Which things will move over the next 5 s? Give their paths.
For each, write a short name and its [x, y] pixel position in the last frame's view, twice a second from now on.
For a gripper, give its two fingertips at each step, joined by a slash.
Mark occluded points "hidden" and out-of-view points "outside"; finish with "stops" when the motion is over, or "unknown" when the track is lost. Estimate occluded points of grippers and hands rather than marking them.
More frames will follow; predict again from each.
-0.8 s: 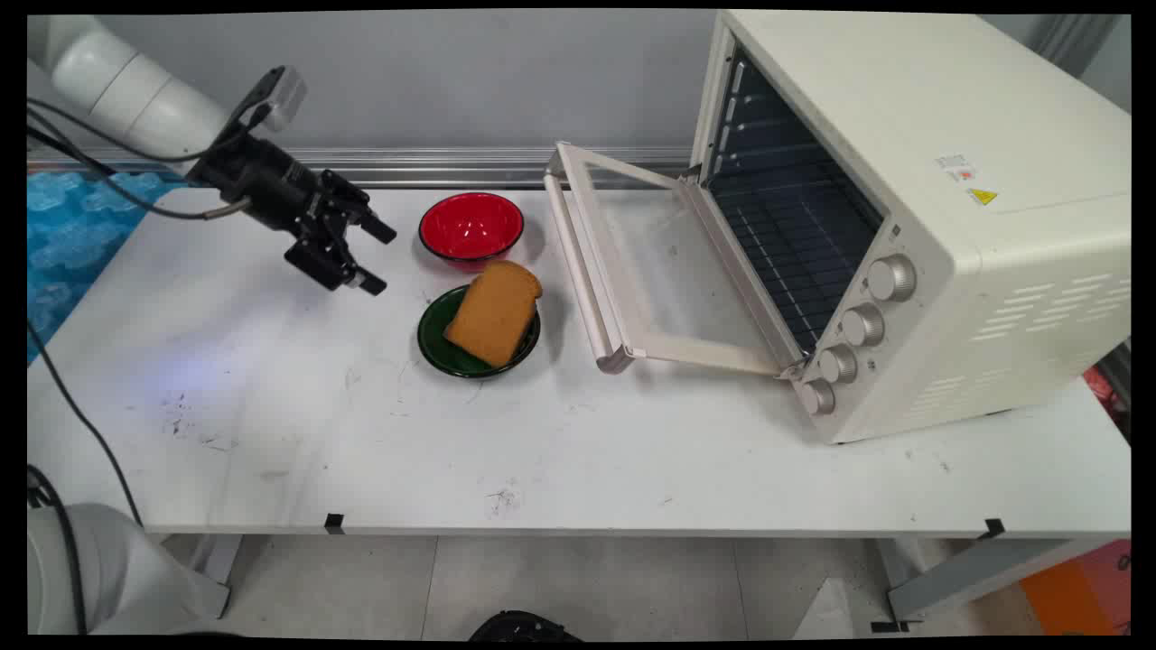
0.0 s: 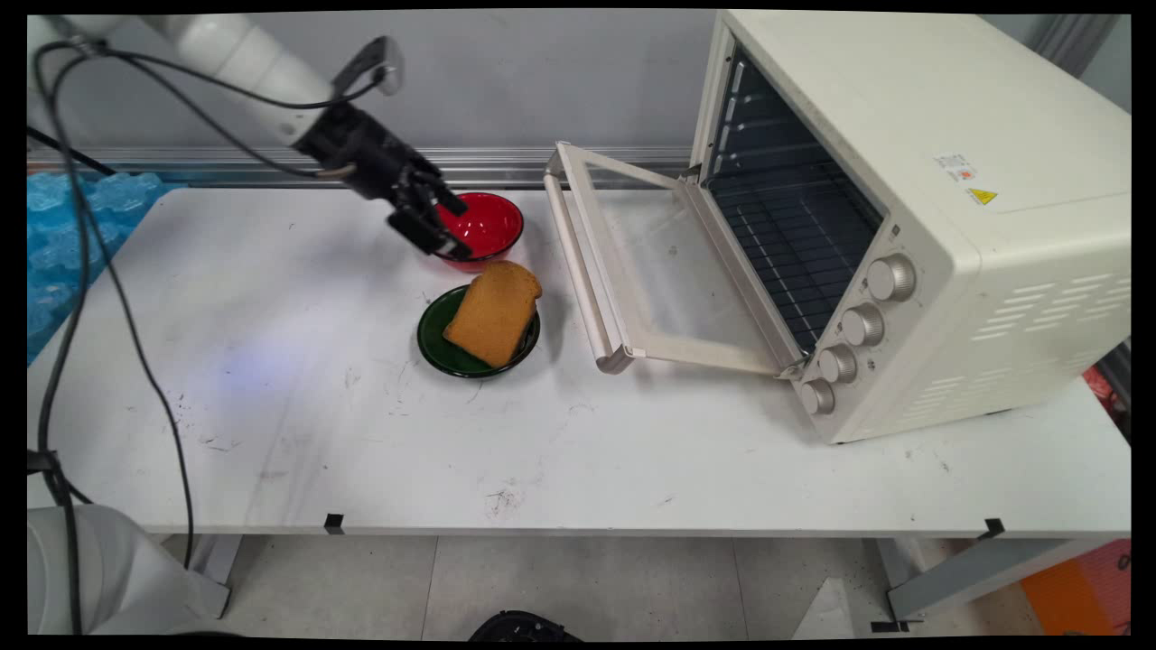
glass toaster oven door: [659, 264] [659, 264] [659, 264] [656, 273] [656, 273] [658, 267] [661, 262] [666, 254] [684, 238] [712, 220] [762, 206]
black robot gripper: [461, 209]/[464, 253] [528, 230]/[531, 247] [560, 237]/[564, 247] [561, 248]/[563, 258] [553, 251]/[555, 262] [564, 241]/[566, 252] [576, 231]/[578, 241] [589, 216]/[591, 227] [616, 183]/[618, 194] [652, 137]/[653, 148] [680, 86]/[677, 97]

